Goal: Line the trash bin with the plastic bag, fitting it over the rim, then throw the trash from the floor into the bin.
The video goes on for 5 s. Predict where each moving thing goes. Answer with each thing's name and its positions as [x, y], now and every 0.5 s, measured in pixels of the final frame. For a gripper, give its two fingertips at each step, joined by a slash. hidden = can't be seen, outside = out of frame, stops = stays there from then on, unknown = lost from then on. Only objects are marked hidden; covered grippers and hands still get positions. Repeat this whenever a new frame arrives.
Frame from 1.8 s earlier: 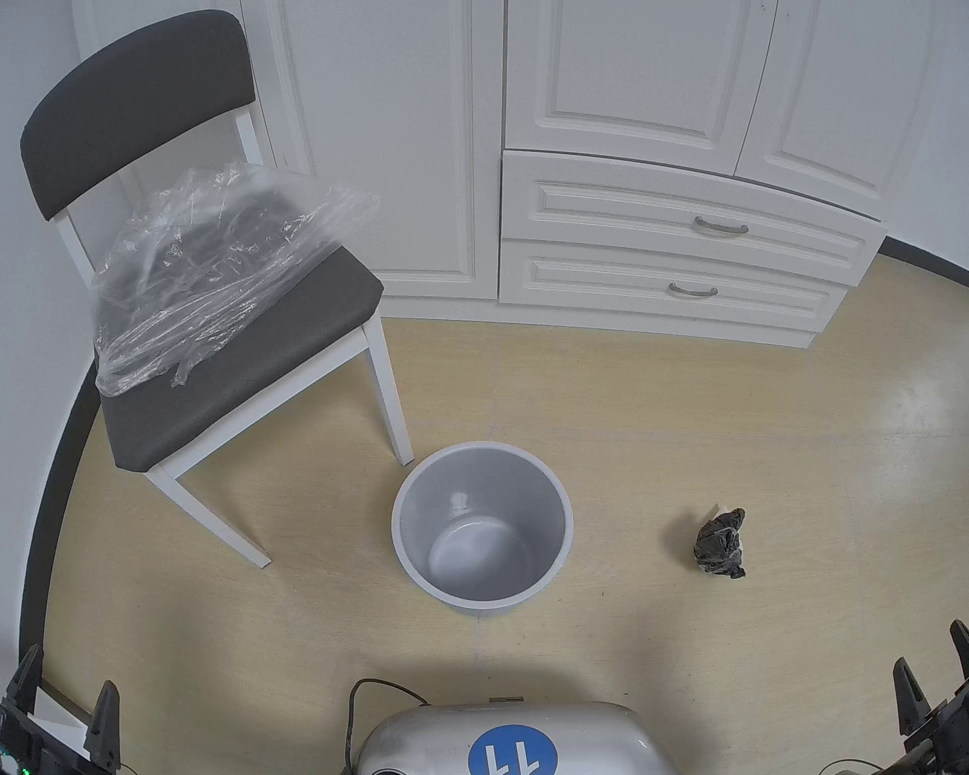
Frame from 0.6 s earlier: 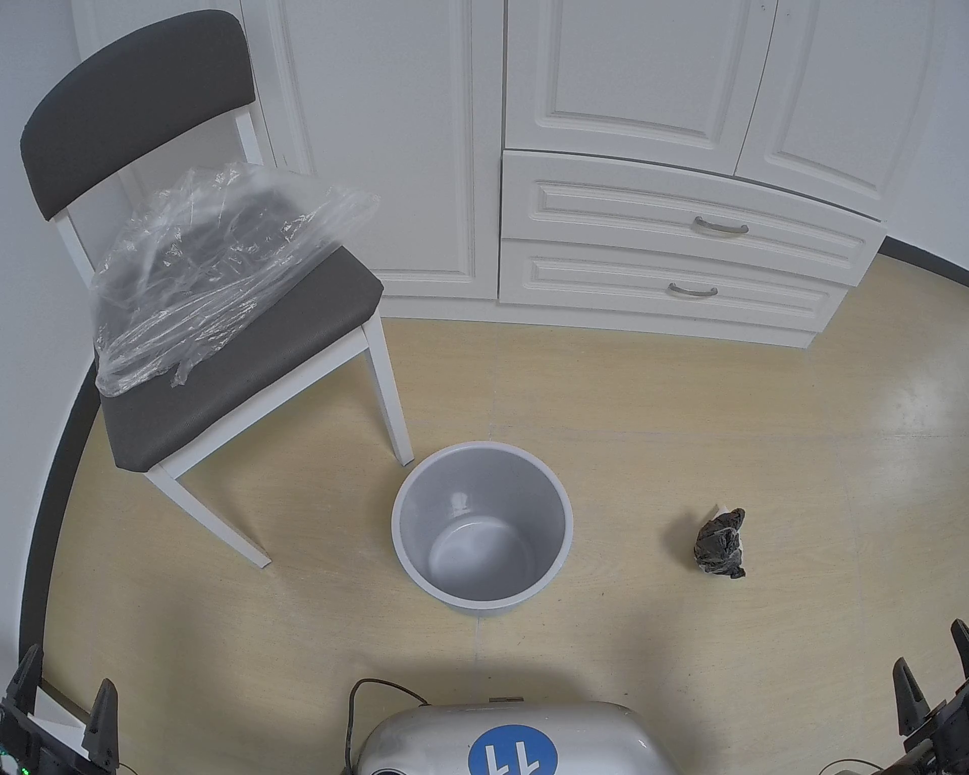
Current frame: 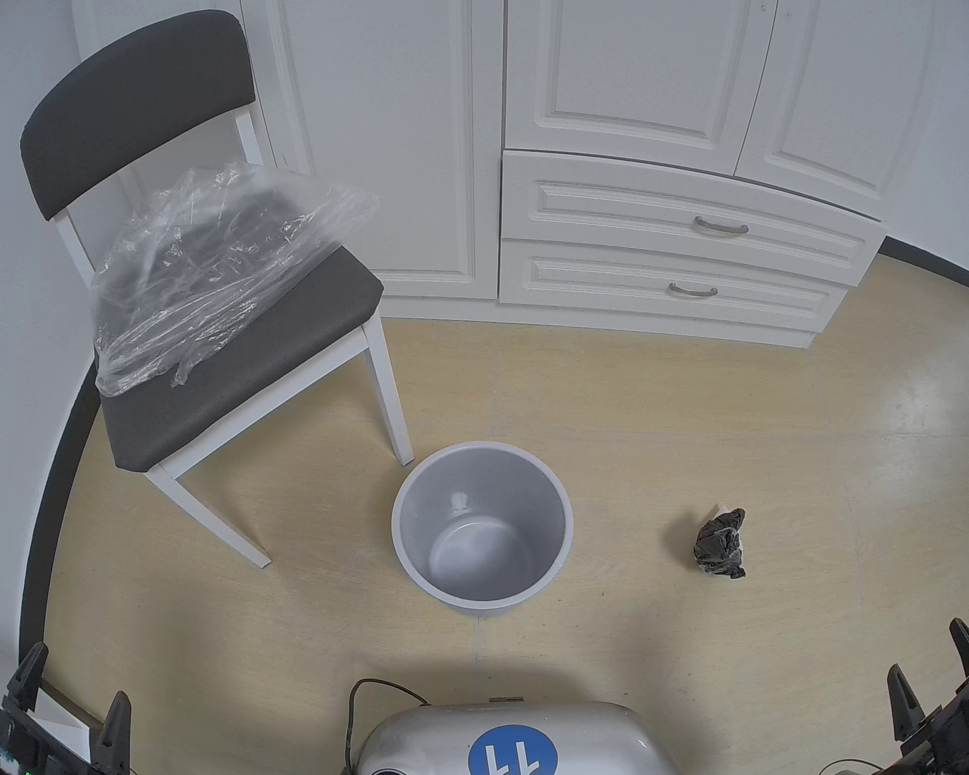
robot's left gripper: [46, 647]/[122, 693] [38, 647]/[105, 678] outside/[54, 646] outside/[73, 556] [19, 420]/[94, 449] [41, 385]/[107, 412] [52, 367]/[115, 385] [58, 360]/[119, 368] [55, 361]/[115, 364] [57, 357]/[113, 359] [88, 358]/[91, 358]
robot's right gripper: [895, 667]/[952, 623] [905, 656]/[957, 620] [926, 636]/outside [922, 514]/[967, 473] [890, 380]/[938, 394] [835, 385]/[889, 406] [822, 381]/[875, 404] [820, 384]/[873, 407] [823, 380]/[874, 405] [826, 377]/[876, 402] [823, 384]/[874, 408]

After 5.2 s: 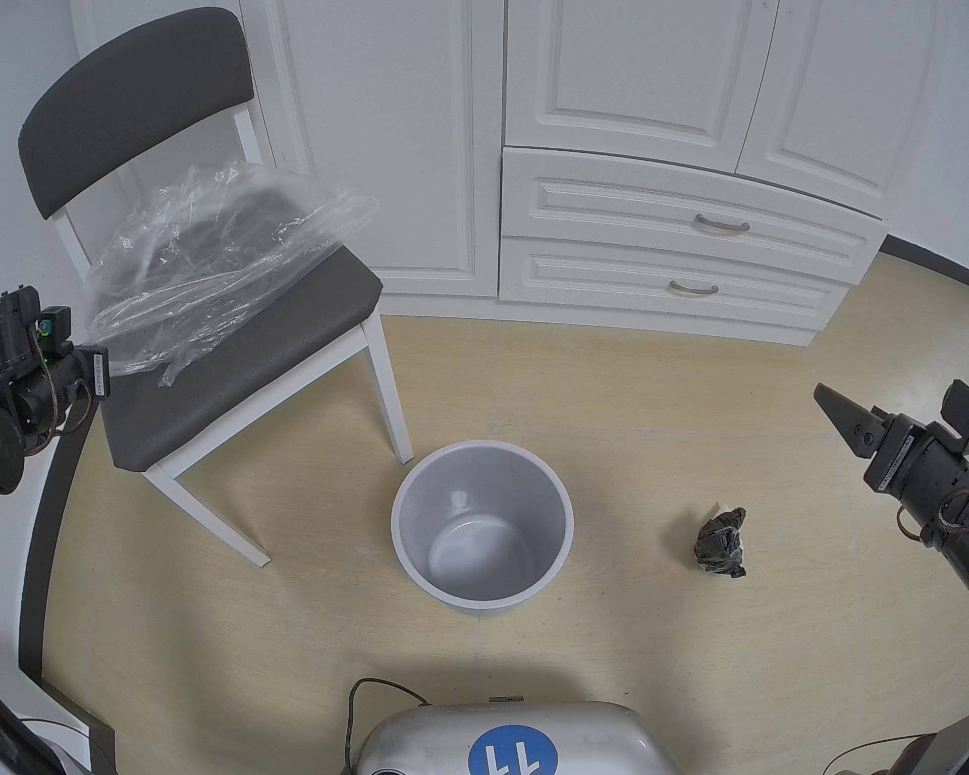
clear plastic bag: [210, 263] [231, 266] [271, 274] [318, 310] [360, 377] [393, 414] [385, 368] [395, 315] [407, 291] [416, 285] [412, 312]
robot's left gripper: [89, 348]/[93, 348] [134, 288]/[137, 288] [207, 228]/[212, 229] [231, 202]/[236, 203] [265, 204]/[268, 206] [290, 193]/[294, 195] [288, 59]/[292, 57] outside outside outside outside
robot's right gripper: [821, 389]/[873, 411] [780, 377]/[840, 381] [751, 368]/[810, 377] [711, 399]/[775, 401] [688, 427]/[756, 423] [674, 452]/[744, 441] [633, 601]/[703, 544] [578, 551]/[651, 520] [624, 467]/[690, 463] [685, 427]/[739, 431] [715, 438]/[763, 438]

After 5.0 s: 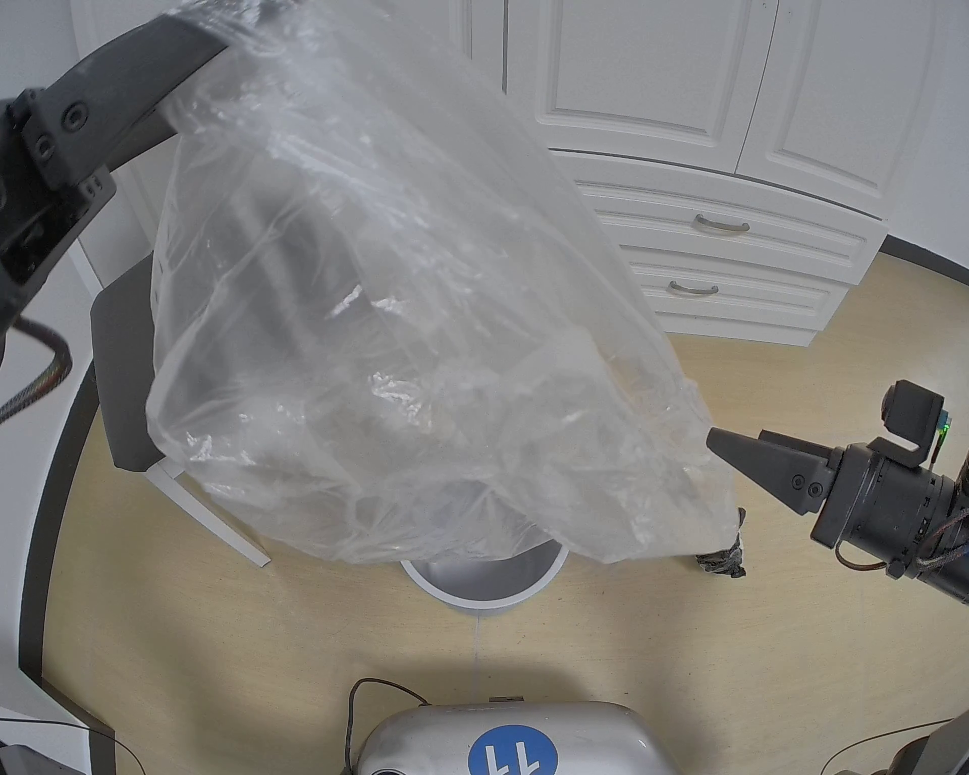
clear plastic bag: [412, 312] [380, 325] [376, 298] [372, 270] [358, 275] [342, 299] [336, 316] [336, 323] [346, 319] [353, 328] [391, 378]
robot's left gripper: outside outside outside outside outside outside outside outside outside outside [238, 26]/[238, 23]
robot's right gripper: [715, 438]/[763, 438] [655, 550]/[710, 527] [636, 511]/[689, 509] [663, 420]/[700, 456] [666, 417]/[694, 456] [626, 496]/[661, 515] [602, 549]/[641, 550] [607, 550]/[647, 546] [615, 553]/[655, 545] [637, 546]/[640, 546] [641, 545]/[643, 544]

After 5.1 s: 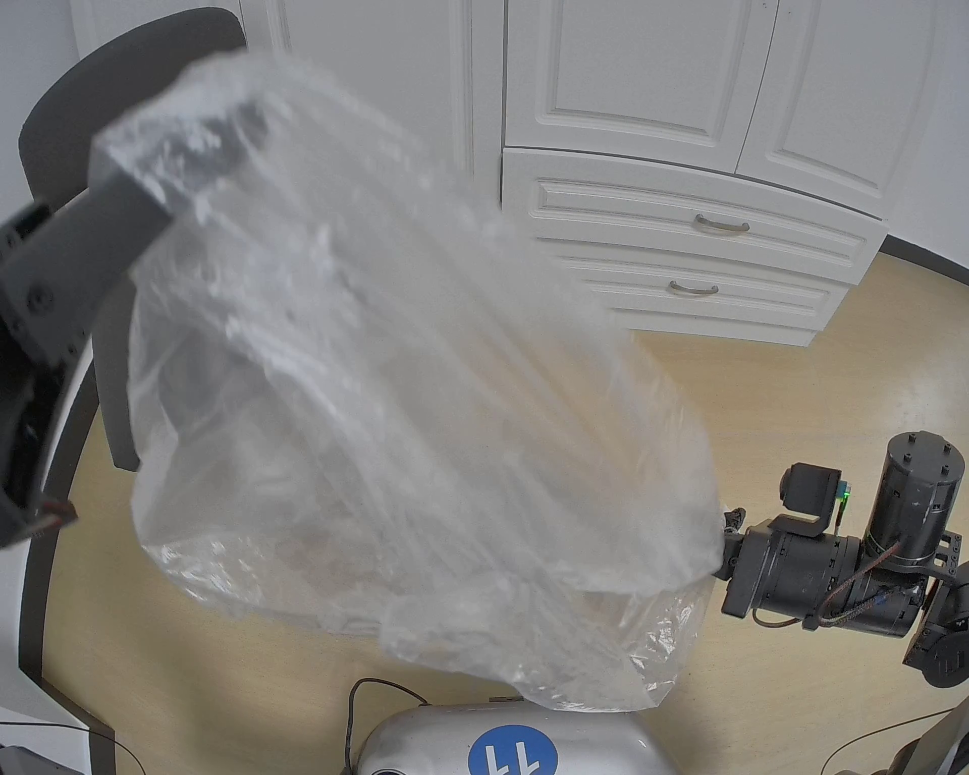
clear plastic bag: [400, 391] [442, 427] [484, 463] [525, 499] [519, 496] [512, 478] [512, 472] [507, 485] [513, 493] [526, 495] [506, 508]
robot's left gripper: [252, 124]/[252, 124] [291, 463]/[295, 469] [282, 447]/[286, 449] [302, 413]/[306, 414] [284, 432]/[289, 434] [260, 433]/[265, 434] [247, 426]/[251, 427] [242, 429]/[246, 430] [310, 383]/[315, 385] [477, 397]/[483, 399] [522, 445]/[528, 448]
robot's right gripper: [648, 534]/[650, 534] [701, 466]/[703, 466] [733, 434]/[736, 433] [761, 432]/[765, 431] [763, 445]/[767, 444] [782, 451]/[785, 449] [787, 457]/[791, 456] [790, 459]/[794, 457] [706, 469]/[710, 466] [592, 514]/[595, 510] [532, 527]/[536, 525]

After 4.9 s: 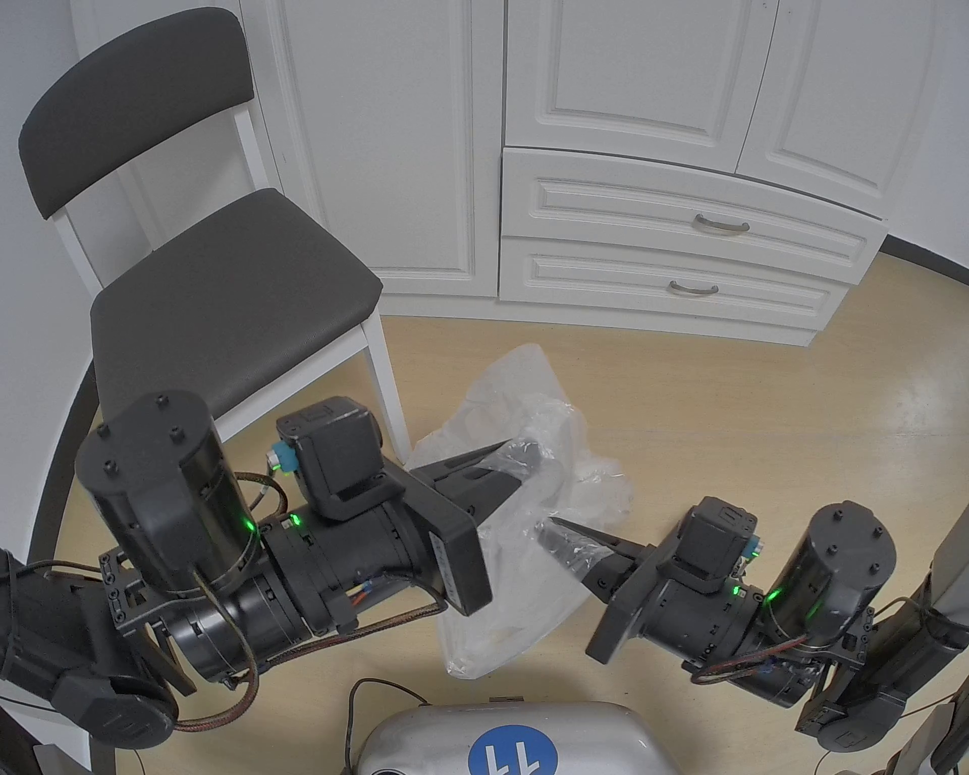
clear plastic bag: [513, 504] [484, 521] [482, 521] [482, 514] [472, 526] [467, 532] [492, 504] [509, 489] [507, 505] [512, 510] [508, 516]
robot's left gripper: [530, 446]/[536, 449] [504, 441]/[509, 443] [518, 461]/[523, 464] [515, 477]/[519, 480] [480, 476]/[485, 480] [464, 475]/[468, 478] [531, 503]/[536, 506] [574, 467]/[578, 467] [546, 455]/[550, 455] [546, 473]/[550, 473] [525, 484]/[529, 484]
robot's right gripper: [540, 531]/[545, 528] [506, 540]/[510, 538] [495, 531]/[499, 531] [492, 537]/[496, 537] [467, 557]/[471, 557] [458, 568]/[461, 568] [498, 540]/[502, 540] [572, 497]/[574, 498] [583, 486]/[586, 488] [601, 454]/[603, 455] [598, 432]/[601, 433]

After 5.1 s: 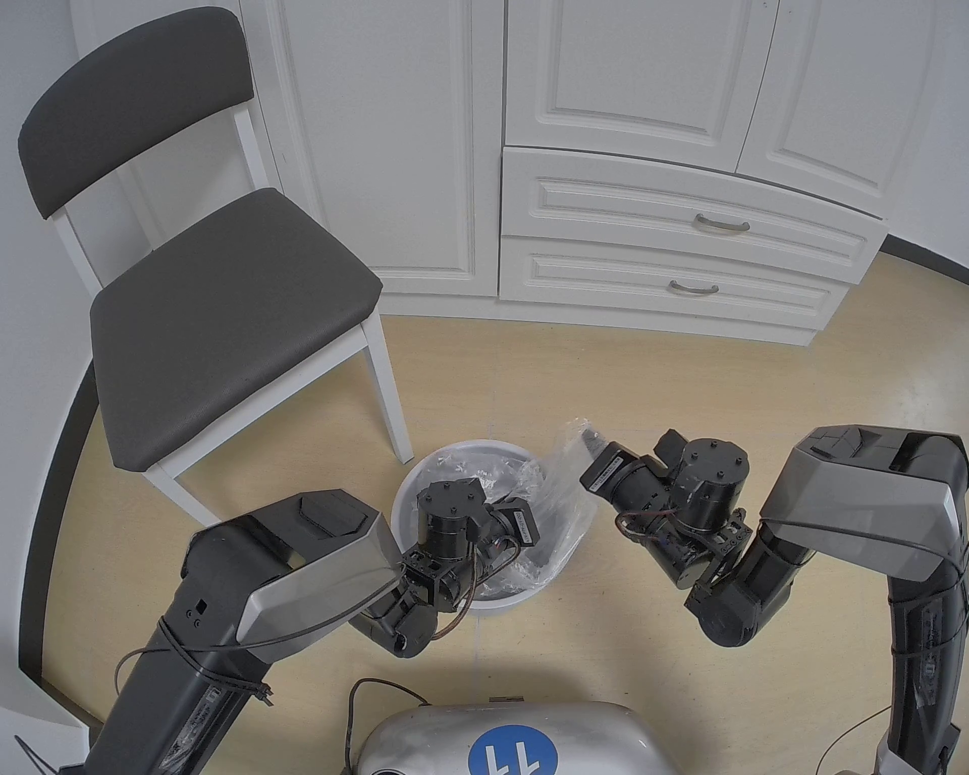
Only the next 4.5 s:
clear plastic bag: [507, 518] [497, 527] [488, 539] [492, 536] [492, 528] [496, 525] [503, 528] [504, 536] [501, 552] [500, 562]
robot's left gripper: [521, 491]/[525, 491] [507, 499]/[511, 499] [497, 528]/[501, 528] [478, 489]/[481, 489] [417, 461]/[420, 462] [372, 453]/[376, 454] [370, 463]/[373, 465] [373, 471]/[377, 473] [359, 532]/[362, 534] [353, 545]/[356, 547]
robot's right gripper: [588, 434]/[590, 435] [556, 467]/[559, 468] [540, 493]/[542, 494] [552, 483]/[555, 484] [597, 479]/[600, 479] [646, 512]/[649, 511] [669, 540]/[672, 538] [663, 518]/[666, 517] [665, 568]/[668, 566] [656, 593]/[659, 592]

